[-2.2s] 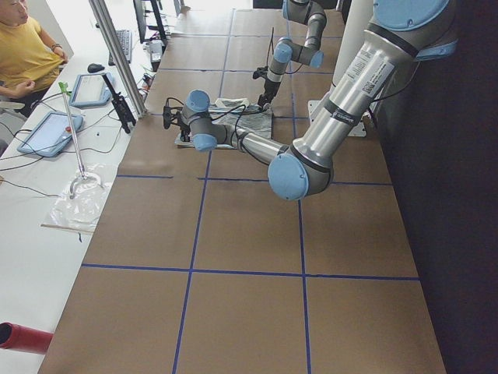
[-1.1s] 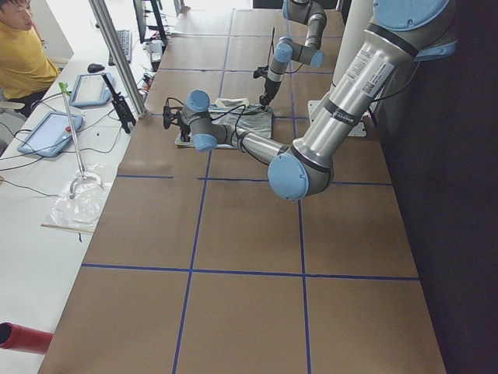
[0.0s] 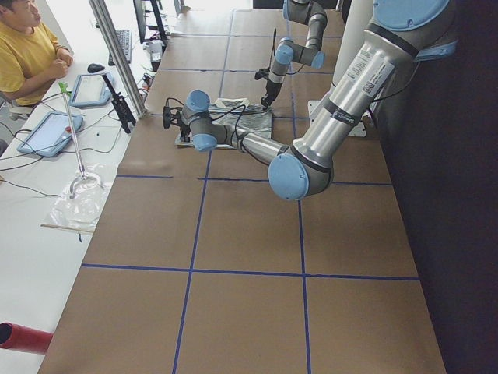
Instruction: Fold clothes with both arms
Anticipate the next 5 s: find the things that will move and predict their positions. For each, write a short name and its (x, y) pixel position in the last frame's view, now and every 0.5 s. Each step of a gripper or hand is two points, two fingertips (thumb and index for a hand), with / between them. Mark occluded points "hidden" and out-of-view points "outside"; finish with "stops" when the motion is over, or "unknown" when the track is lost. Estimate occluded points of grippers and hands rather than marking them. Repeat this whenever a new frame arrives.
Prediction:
striped shirt: (229, 125) (229, 125) (230, 124) (234, 122) (237, 121) (237, 121) (237, 121) (237, 121) (237, 121) (242, 118) (243, 117)
human hand on the right: (65, 59)/(68, 65) (65, 59)/(69, 65) (65, 59)/(70, 66) (64, 60)/(69, 66) (63, 61)/(68, 66) (54, 51)/(55, 52) (44, 41)/(41, 37) (37, 34)/(34, 29) (30, 27)/(27, 22) (30, 25)/(26, 20) (34, 27)/(31, 22)
robot's left gripper: (183, 139)/(183, 131) (183, 139)/(183, 131) (184, 137)/(184, 128) (203, 129)/(201, 119) (249, 125)/(246, 116) (277, 137)/(273, 129) (285, 143)/(281, 136) (289, 144)/(285, 137) (285, 139)/(285, 138) (285, 123)/(284, 123) (285, 111)/(285, 111)
robot's right gripper: (265, 110)/(268, 109) (267, 110)/(267, 110) (267, 106)/(267, 106) (270, 101)/(271, 101) (276, 97)/(276, 97) (276, 97)/(276, 97) (276, 97)/(276, 97) (276, 97)/(276, 97) (276, 97)/(277, 97) (281, 93)/(282, 93) (279, 76)/(279, 75)

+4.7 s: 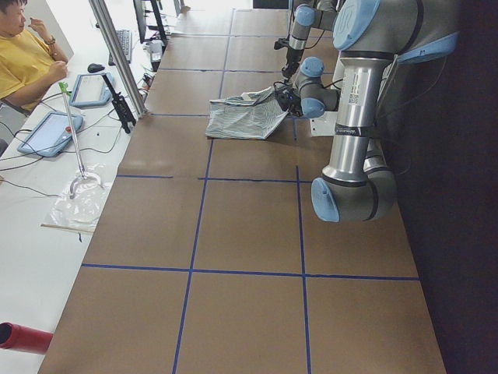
striped shirt: (246, 116) (240, 117) (235, 118) (230, 119) (227, 117) stops
human hand on the left: (64, 63)/(67, 69) (64, 63)/(67, 69) (64, 64)/(67, 69) (64, 64)/(67, 69) (63, 63)/(66, 69) (62, 63)/(66, 69) (55, 51)/(56, 54) (46, 37)/(43, 36) (39, 25)/(33, 22) (34, 22)/(33, 18) (31, 20)/(33, 16)
human hand on the right: (31, 26)/(28, 21) (36, 28)/(34, 22) (41, 30)/(41, 23) (43, 31)/(42, 24) (42, 34)/(37, 30) (42, 46)/(37, 44) (42, 43)/(38, 40) (43, 36)/(38, 31) (42, 30)/(38, 23) (37, 26)/(35, 20) (34, 24)/(34, 18)
robot's left gripper: (289, 114)/(289, 114) (265, 106)/(265, 106) (229, 114)/(229, 113) (196, 128)/(196, 125) (192, 122)/(192, 115) (191, 144)/(192, 139) (168, 184)/(171, 179) (161, 213)/(165, 205) (180, 233)/(190, 216) (200, 246)/(211, 223) (198, 235)/(213, 213)
robot's right gripper: (286, 84)/(286, 84) (263, 74)/(263, 74) (228, 85)/(229, 85) (201, 92)/(204, 91) (191, 81)/(203, 77) (202, 62)/(209, 56) (209, 23)/(212, 17) (220, 7)/(221, 1) (231, 10)/(230, 4) (234, 16)/(233, 10) (236, 17)/(235, 11)

